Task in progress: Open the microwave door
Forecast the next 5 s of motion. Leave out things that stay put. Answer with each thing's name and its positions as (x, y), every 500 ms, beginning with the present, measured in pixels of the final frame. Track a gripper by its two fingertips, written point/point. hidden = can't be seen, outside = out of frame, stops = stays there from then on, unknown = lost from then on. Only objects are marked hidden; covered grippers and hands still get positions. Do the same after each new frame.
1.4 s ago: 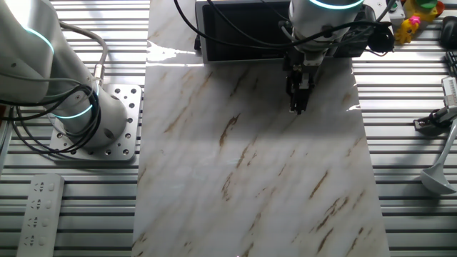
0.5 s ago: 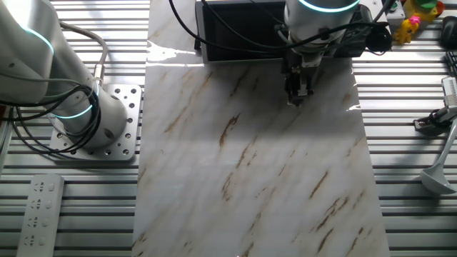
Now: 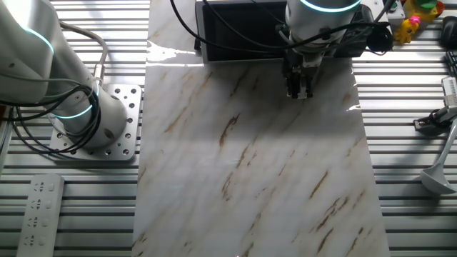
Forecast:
gripper: (291, 91)/(292, 92) (292, 91)/(292, 91) (291, 92)/(291, 92) (289, 92)/(289, 92) (293, 88)/(296, 94) (314, 85)/(314, 85) (320, 83)/(320, 83) (325, 77)/(325, 77) (323, 68)/(323, 68) stops

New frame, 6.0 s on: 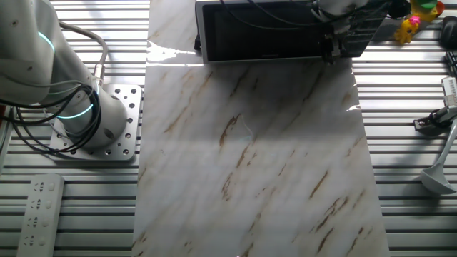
gripper: (320, 44)/(324, 57) (320, 46)/(325, 58) (321, 45)/(325, 59) (321, 45)/(325, 59) (331, 41)/(335, 54) (331, 42)/(335, 56) (331, 46)/(336, 60) (331, 47)/(336, 61) (331, 44)/(335, 58) stops

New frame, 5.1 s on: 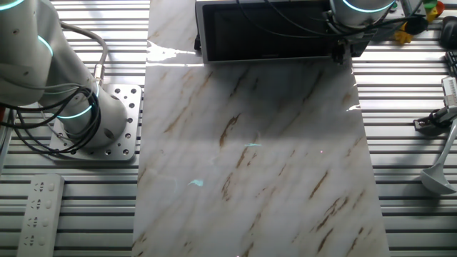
gripper: (329, 42)/(333, 55) (326, 43)/(330, 57) (319, 48)/(323, 61) (319, 45)/(324, 58) (325, 41)/(329, 55) (326, 44)/(331, 57) (324, 53)/(328, 60) (325, 52)/(328, 59) (327, 47)/(330, 55) (330, 37)/(336, 57) (329, 35)/(336, 57)

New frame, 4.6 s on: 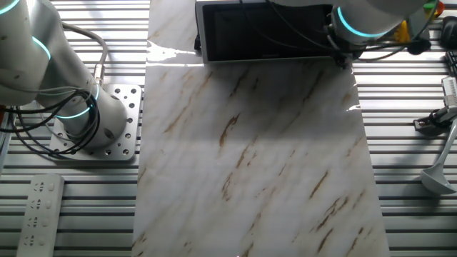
gripper: (330, 36)/(336, 58) (329, 36)/(336, 57) (330, 40)/(334, 54) (330, 39)/(335, 53) (331, 38)/(336, 52) (331, 41)/(336, 54) (332, 39)/(336, 53) (332, 41)/(337, 55) (332, 42)/(337, 56) (332, 39)/(337, 53) (332, 45)/(336, 56)

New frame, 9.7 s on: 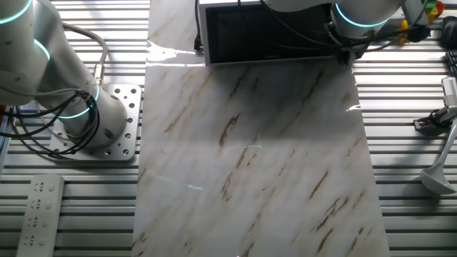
gripper: (334, 42)/(339, 56) (333, 48)/(339, 61) (333, 44)/(338, 58) (333, 40)/(339, 57) (332, 54)/(339, 67) (333, 53)/(339, 66) (334, 46)/(339, 60) (334, 40)/(341, 60) (334, 43)/(340, 59) (334, 42)/(342, 61) (334, 42)/(342, 62)

